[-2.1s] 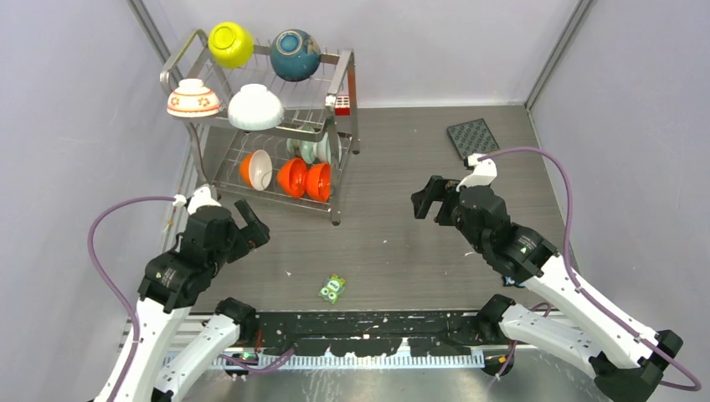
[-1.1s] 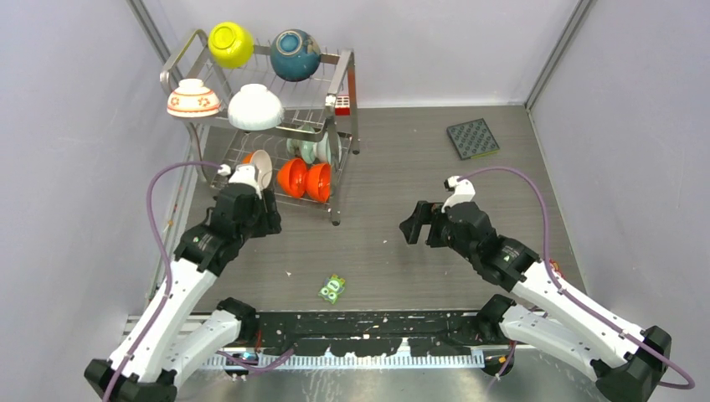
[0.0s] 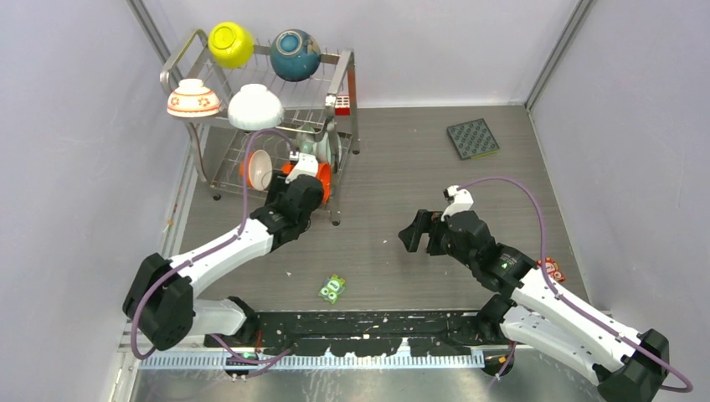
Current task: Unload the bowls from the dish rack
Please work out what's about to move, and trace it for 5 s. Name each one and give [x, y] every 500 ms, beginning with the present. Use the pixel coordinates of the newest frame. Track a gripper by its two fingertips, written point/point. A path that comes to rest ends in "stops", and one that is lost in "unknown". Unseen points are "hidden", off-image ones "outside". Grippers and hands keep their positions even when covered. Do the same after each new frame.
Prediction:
robot's left gripper: [273, 190]/[292, 194] [274, 192]/[292, 192] [278, 185]/[295, 183] [277, 184]/[291, 182] [278, 185]/[289, 184] [280, 184]/[288, 184] [280, 181]/[285, 180] [281, 180]/[285, 180] [275, 178]/[279, 178] [273, 175]/[275, 175] [269, 172]/[270, 172]

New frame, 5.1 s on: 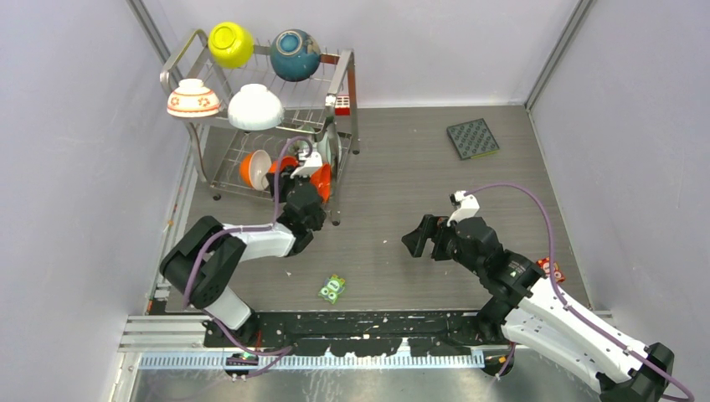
orange bowl: [285, 173] [276, 173] [267, 184] [274, 199] [286, 221] [299, 245] [307, 259] [306, 258] stops
robot's left gripper: [268, 172]/[270, 172] [259, 173]/[261, 173] [245, 187]/[247, 187] [241, 198]/[243, 197] [282, 242]/[284, 243] [300, 255]/[302, 256] [290, 249]/[292, 250] stops
robot's right gripper: [404, 238]/[432, 237] [404, 238]/[432, 237] [405, 238]/[432, 237] [403, 239]/[430, 238] [383, 252]/[409, 246] [353, 238]/[384, 226] [337, 253]/[363, 239] [326, 252]/[353, 239] [320, 251]/[341, 240] [322, 250]/[335, 244] [325, 245]/[327, 245]

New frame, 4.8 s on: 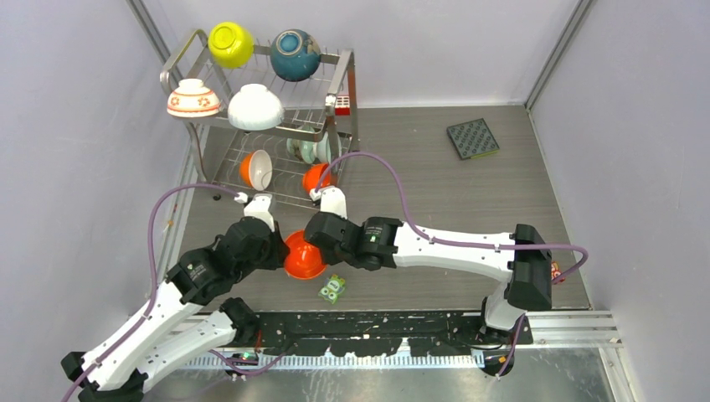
orange bowl: [304, 254] [307, 255] [317, 258] [326, 259] [328, 257] [329, 257] [339, 246] [352, 233] [408, 188] [432, 161] [439, 136]
robot's left gripper: [286, 249]/[288, 249] [275, 249]/[295, 249] [284, 252]/[301, 251] [298, 252]/[312, 252] [307, 254]/[308, 254] [308, 254]/[308, 254] [303, 253]/[315, 253] [299, 229]/[326, 229] [270, 245]/[301, 246] [268, 249]/[300, 248] [258, 254]/[288, 248]
robot's right gripper: [323, 249]/[329, 246] [329, 247]/[330, 246] [336, 248]/[338, 247] [347, 251]/[348, 250] [347, 252]/[349, 252] [343, 250]/[352, 249] [356, 251]/[356, 251] [378, 222]/[379, 222] [439, 186]/[440, 186] [461, 168]/[462, 168] [456, 147]/[457, 147]

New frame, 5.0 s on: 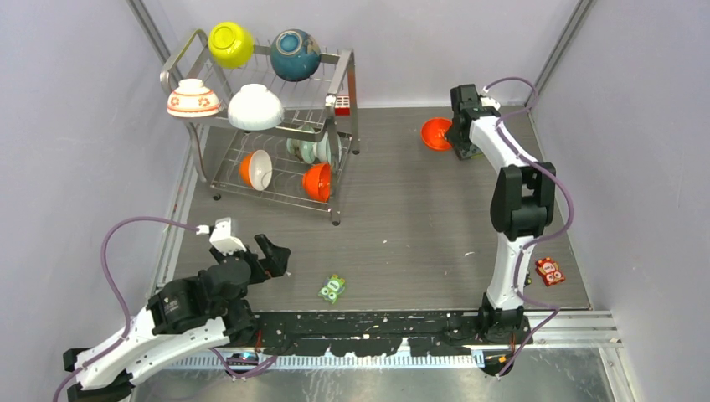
orange bowl: [439, 134] [432, 131] [422, 137] [416, 139] stops
robot's left gripper: [258, 255]/[288, 249] [259, 261]/[291, 255] [259, 261]/[290, 254] [259, 261]/[290, 254] [258, 262]/[290, 255] [250, 260]/[282, 251] [253, 245]/[290, 241] [279, 253]/[313, 253] [290, 231]/[325, 231] [266, 213]/[302, 209] [236, 219]/[270, 207]
robot's right gripper: [456, 145]/[456, 146] [446, 142]/[447, 143] [437, 146]/[438, 146] [430, 145]/[436, 149] [424, 142]/[443, 152] [428, 109]/[457, 123] [419, 165]/[453, 172] [408, 207]/[434, 216] [402, 222]/[427, 229] [409, 225]/[435, 231] [409, 226]/[435, 233]

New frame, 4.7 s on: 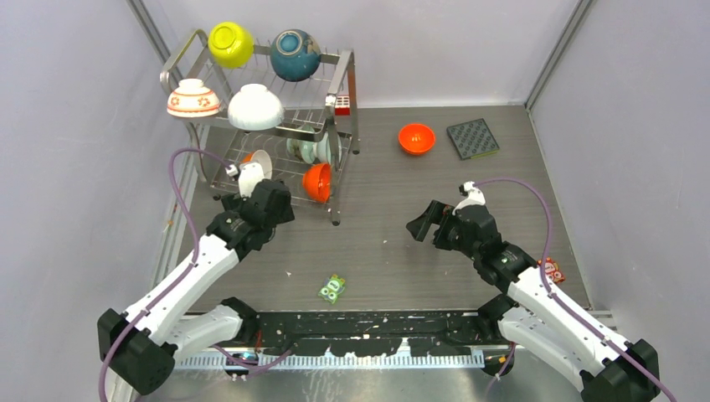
robot's left gripper: [246, 218]/[280, 207] [227, 214]/[261, 204] [227, 203]/[257, 198] [232, 193]/[259, 185] [236, 181]/[254, 176] [235, 177]/[251, 173] [239, 179]/[249, 176] [241, 176]/[247, 175] [242, 175]/[247, 175] [242, 170]/[242, 170] [240, 168]/[241, 168]
robot's right gripper: [409, 225]/[435, 231] [409, 229]/[435, 235] [411, 232]/[436, 238] [413, 235]/[438, 240] [414, 238]/[439, 243] [412, 241]/[437, 246] stops

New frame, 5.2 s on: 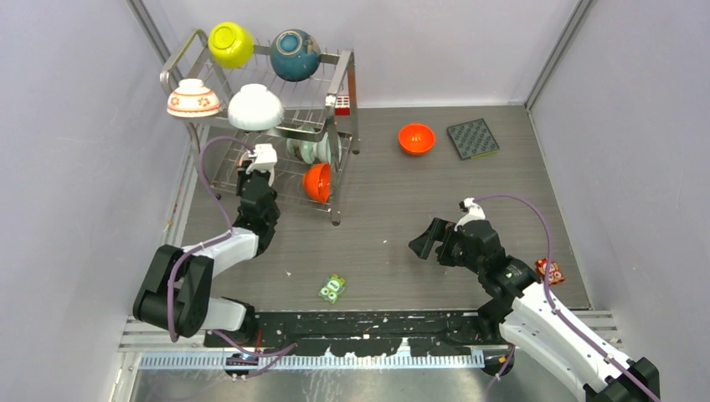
orange bowl with white inside: [256, 172] [250, 171] [256, 170] [278, 189] [301, 228] [321, 255] [338, 267] [351, 264] [349, 261] stops
robot's left gripper: [239, 166]/[240, 166] [238, 166]/[239, 166] [243, 167]/[244, 167] [265, 185]/[265, 185] [285, 210]/[285, 211] [307, 235]/[308, 235] [321, 251]/[322, 252] [333, 248]/[334, 248] [329, 245]/[329, 246] stops
robot's right gripper: [411, 244]/[435, 249] [411, 244]/[435, 249] [410, 244]/[435, 248] [410, 244]/[434, 249] [408, 247]/[433, 252] [398, 235]/[422, 239] [385, 224]/[410, 225] [367, 229]/[396, 225] [367, 243]/[393, 237] [361, 247]/[380, 243] [365, 252]/[376, 250]

